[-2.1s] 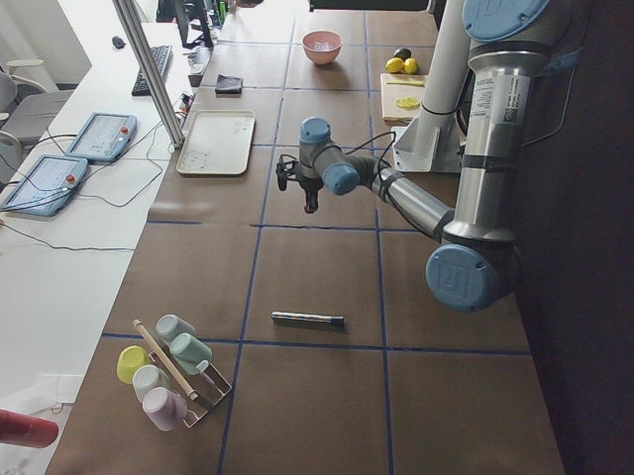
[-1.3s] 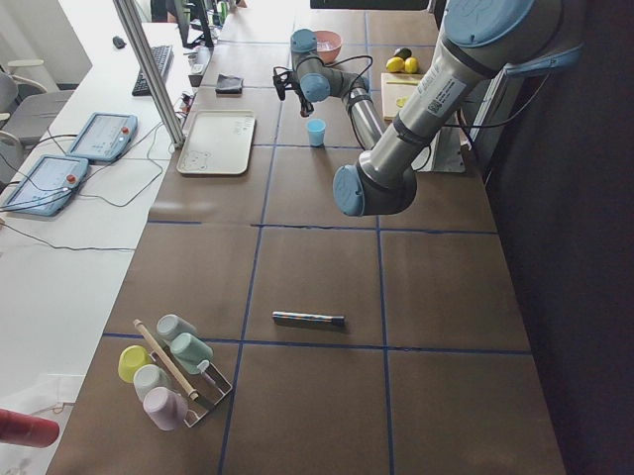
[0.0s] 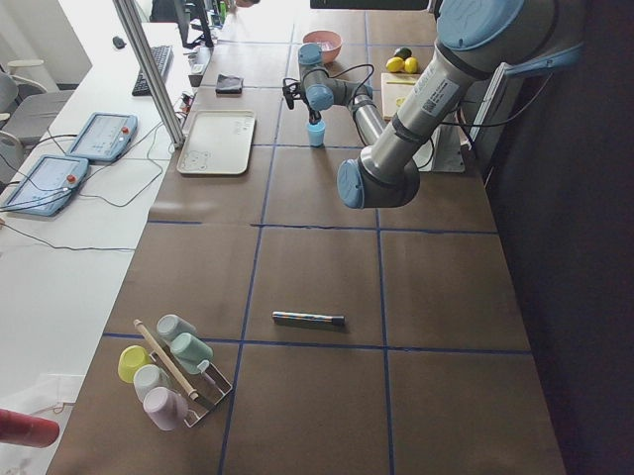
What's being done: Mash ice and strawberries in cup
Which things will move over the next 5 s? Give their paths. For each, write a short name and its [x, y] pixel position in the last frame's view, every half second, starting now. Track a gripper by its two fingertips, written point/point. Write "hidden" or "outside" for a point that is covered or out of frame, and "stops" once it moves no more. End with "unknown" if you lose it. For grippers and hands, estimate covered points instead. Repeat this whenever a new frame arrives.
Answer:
robot's left gripper: [314, 124]/[312, 118] [316, 126]/[310, 109] [308, 136]/[304, 118] [287, 177]/[289, 157] [274, 238]/[283, 216] [267, 295]/[277, 269] [270, 327]/[276, 299] [278, 332]/[280, 303] [285, 333]/[287, 305] [288, 332]/[290, 304] [289, 328]/[291, 309]

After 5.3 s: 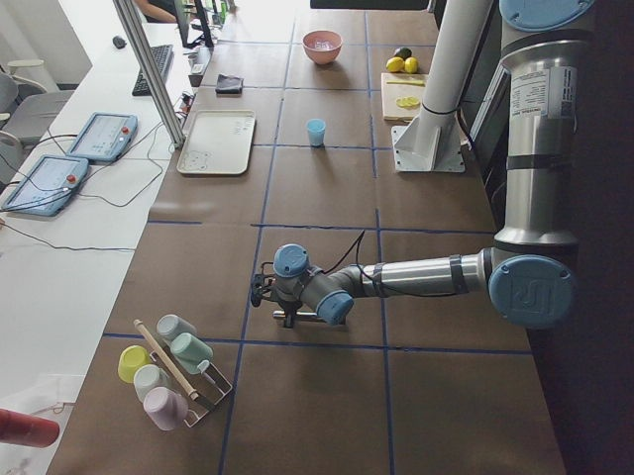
steel muddler with black tip: [308, 319] [305, 271] [280, 200] [280, 157] [288, 124] [294, 103] [297, 91] [300, 90] [304, 94] [307, 99] [310, 104]
robot's left gripper: [291, 321]/[292, 313] [288, 278]/[290, 270] [259, 195]/[264, 188] [263, 135]/[268, 129] [274, 100]/[280, 94] [284, 89]/[290, 84] [286, 78]/[291, 73] [294, 79]/[299, 74] [297, 85]/[302, 80] [298, 89]/[303, 84] [299, 93]/[304, 89]

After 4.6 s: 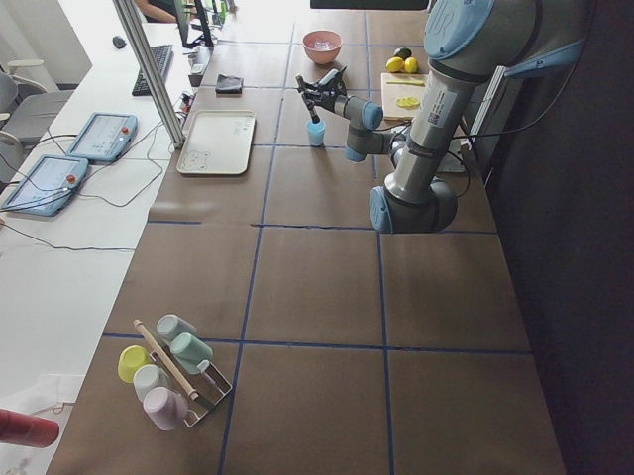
steel muddler with black tip: [308, 100] [310, 105] [310, 107] [310, 109] [310, 109] [307, 96] [294, 117] [280, 139] [271, 166] [280, 215] [288, 265]
robot's left gripper: [298, 90]/[302, 85] [300, 94]/[304, 89] [300, 96]/[305, 91] [299, 99]/[304, 95] [299, 98]/[304, 94] [297, 87]/[302, 82] [286, 65]/[292, 60] [255, 102]/[259, 95] [252, 160]/[253, 152] [260, 207]/[259, 199] [283, 266]/[282, 257]

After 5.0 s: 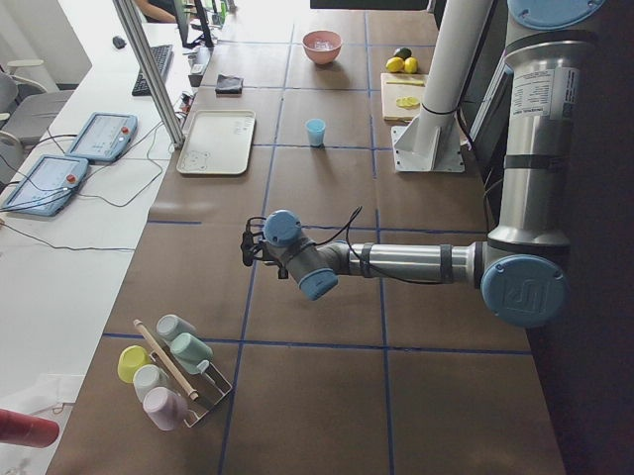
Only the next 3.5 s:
steel muddler with black tip: [288, 265] [295, 286] [303, 307] [307, 318] stops
robot's left gripper: [283, 266]/[283, 258] [290, 301]/[291, 293] [290, 320]/[292, 311] [288, 323]/[290, 308] [286, 328]/[291, 300] [276, 333]/[285, 303] [263, 340]/[274, 306] [270, 352]/[278, 316]

